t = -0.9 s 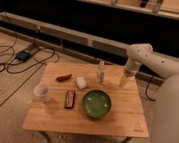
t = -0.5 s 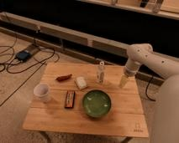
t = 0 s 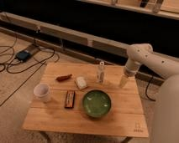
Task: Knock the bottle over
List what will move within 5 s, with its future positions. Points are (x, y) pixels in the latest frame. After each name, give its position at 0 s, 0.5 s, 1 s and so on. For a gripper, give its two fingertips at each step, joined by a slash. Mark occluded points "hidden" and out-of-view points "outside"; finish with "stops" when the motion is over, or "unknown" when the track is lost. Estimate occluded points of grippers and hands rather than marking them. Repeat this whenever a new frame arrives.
robot's right gripper: (119, 89)/(127, 78) (119, 89)/(127, 78) (119, 89)/(127, 78) (119, 89)/(127, 78) (119, 88)/(127, 77) (114, 83)/(121, 71) (108, 79)/(114, 67) (103, 77)/(109, 65) (100, 76)/(105, 63) (98, 78)/(101, 65) (97, 83)/(100, 69)

